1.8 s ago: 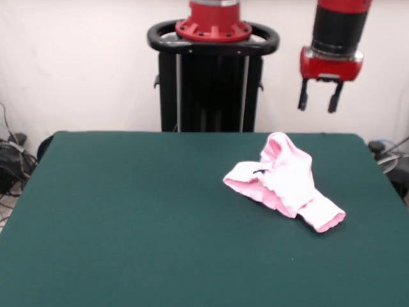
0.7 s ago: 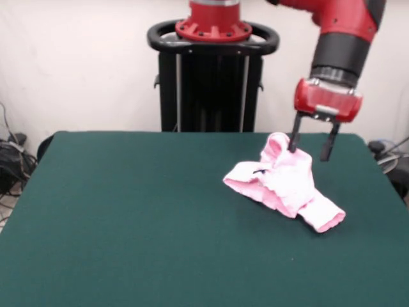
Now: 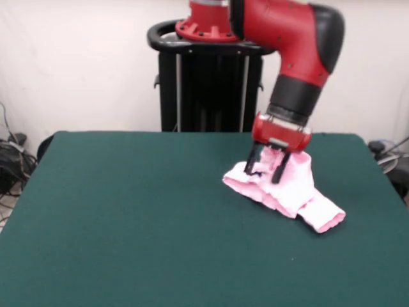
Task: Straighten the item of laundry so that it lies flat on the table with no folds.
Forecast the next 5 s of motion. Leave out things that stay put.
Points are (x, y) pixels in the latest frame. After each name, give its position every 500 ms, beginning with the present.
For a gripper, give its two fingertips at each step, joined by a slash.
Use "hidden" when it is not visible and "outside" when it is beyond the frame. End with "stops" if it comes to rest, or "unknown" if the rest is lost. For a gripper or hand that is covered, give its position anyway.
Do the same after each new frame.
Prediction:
pink baby pants: (286, 184) (285, 183) (291, 178) (266, 182) (244, 181) (197, 169) (167, 136) (271, 91) (270, 114) (243, 138) (249, 144)
gripper: (273, 180)/(254, 174) (263, 187)/(263, 187) (274, 174)/(274, 174) (248, 171)/(248, 171) (223, 168)/(223, 168) (175, 147)/(175, 147) (171, 101)/(171, 101) (271, 58)/(271, 58) (274, 72)/(274, 72) (253, 109)/(253, 109) (265, 116)/(265, 116)

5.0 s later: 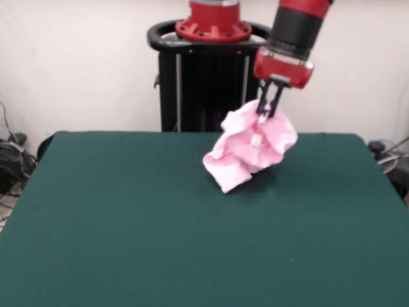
pink baby pants: (250, 145) (280, 111) (303, 86) (294, 82) (289, 94) (295, 96) (302, 82) (306, 78) (292, 107) (284, 116) (274, 125)
gripper: (265, 116)/(265, 116) (292, 75)/(292, 75) (310, 44)/(310, 44) (301, 39)/(301, 39) (297, 51)/(297, 51) (306, 60)/(306, 60) (307, 48)/(307, 48) (312, 42)/(312, 42) (299, 69)/(299, 69) (282, 94)/(282, 94) (272, 107)/(272, 107)

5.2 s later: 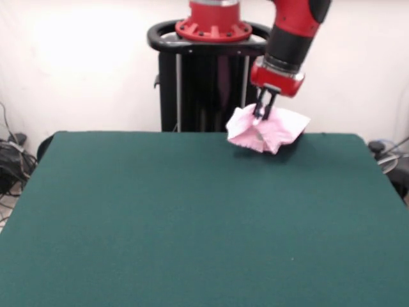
pink baby pants: (269, 129) (254, 134) (238, 145) (219, 157) (207, 169) (211, 180) (215, 187) (213, 187) stops
gripper: (262, 116)/(262, 116) (239, 128)/(239, 128) (209, 141)/(209, 141) (196, 147)/(196, 147) (186, 157)/(186, 157) (204, 170)/(204, 170) (202, 189)/(202, 189) (195, 196)/(195, 196) (197, 195)/(192, 194) (198, 175)/(179, 171) (208, 135)/(188, 129)

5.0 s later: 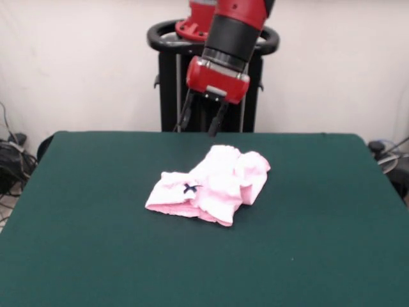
pink baby pants: (212, 186) (212, 186) (212, 186) (212, 183) (212, 182) (211, 182) (211, 182) (211, 181) (213, 177) stops
gripper: (208, 135)/(188, 129) (220, 147)/(202, 144) (243, 155)/(226, 154) (250, 148)/(235, 147) (251, 149)/(236, 148) (246, 149)/(231, 147) (244, 148)/(228, 147) (245, 147)/(229, 147) (250, 132)/(235, 131) (259, 109)/(244, 107) (266, 122)/(249, 119)

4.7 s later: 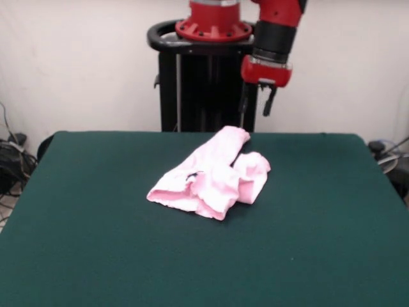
pink baby pants: (213, 175) (213, 175) (213, 175) (213, 175) (213, 175) (213, 175) (213, 175) (213, 175) (215, 175) (224, 175) (237, 168)
gripper: (263, 113)/(247, 111) (265, 127)/(248, 124) (264, 139)/(246, 135) (274, 149)/(256, 145) (282, 165)/(265, 161) (280, 172)/(263, 169) (277, 172)/(261, 168) (279, 172)/(261, 169) (284, 169)/(266, 167) (309, 152)/(292, 151) (317, 140)/(300, 140)

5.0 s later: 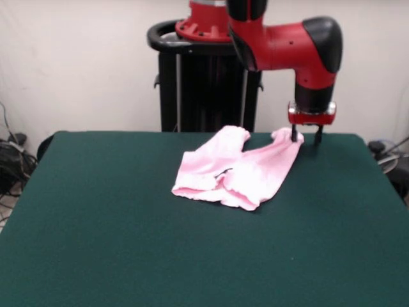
gripper: (317, 139)/(301, 139) (315, 139)/(300, 140) (311, 140)/(297, 141) (302, 148)/(286, 146) (294, 150)/(277, 148) (307, 131)/(290, 129) (317, 134)/(300, 133) (324, 146)/(307, 143) (323, 149)/(304, 144) (294, 159)/(274, 151) (262, 164)/(244, 157)

